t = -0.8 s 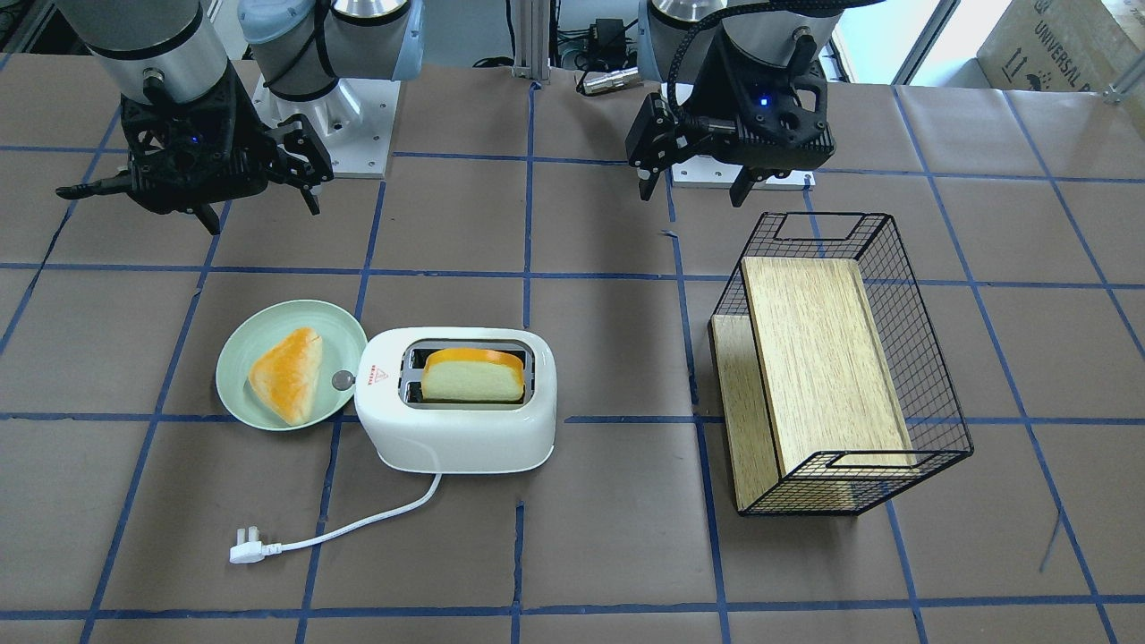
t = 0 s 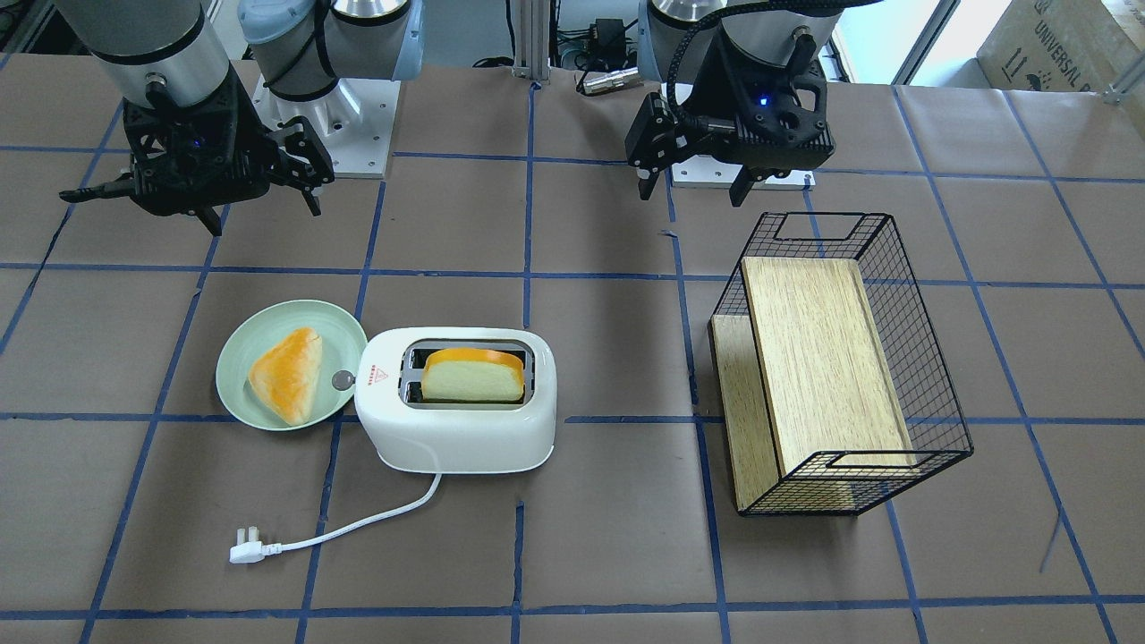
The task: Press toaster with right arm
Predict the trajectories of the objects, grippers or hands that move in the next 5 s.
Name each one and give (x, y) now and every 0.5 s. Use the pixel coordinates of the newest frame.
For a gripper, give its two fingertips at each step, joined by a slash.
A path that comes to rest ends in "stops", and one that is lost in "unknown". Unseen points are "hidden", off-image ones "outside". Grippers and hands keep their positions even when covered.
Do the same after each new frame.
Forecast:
left gripper: (218, 234)/(318, 215) (243, 273)/(314, 249) (268, 312)/(310, 283) (294, 345)/(316, 320) (321, 374)/(333, 360) (335, 393)/(342, 384) (339, 404)/(346, 395) (331, 393)/(341, 381) (316, 368)/(330, 352) (287, 322)/(333, 299) (258, 275)/(336, 245)

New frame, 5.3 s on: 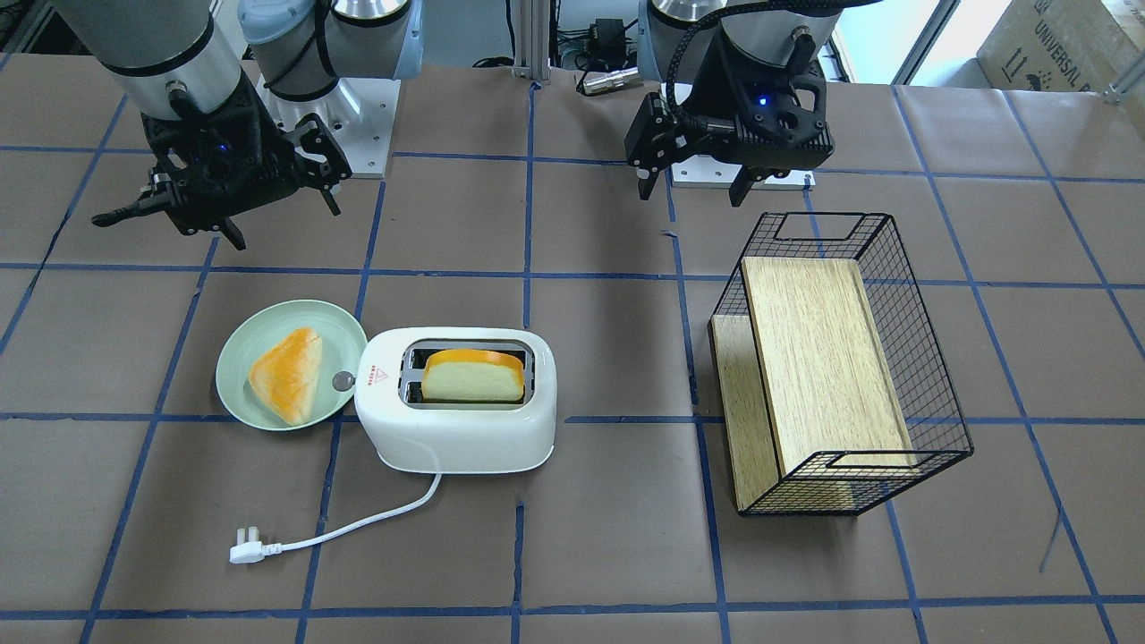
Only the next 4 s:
left gripper: (241, 249)/(338, 215) (246, 241)/(343, 210) (250, 233)/(348, 206) (253, 224)/(349, 200) (256, 216)/(351, 195) (258, 209)/(353, 191) stops

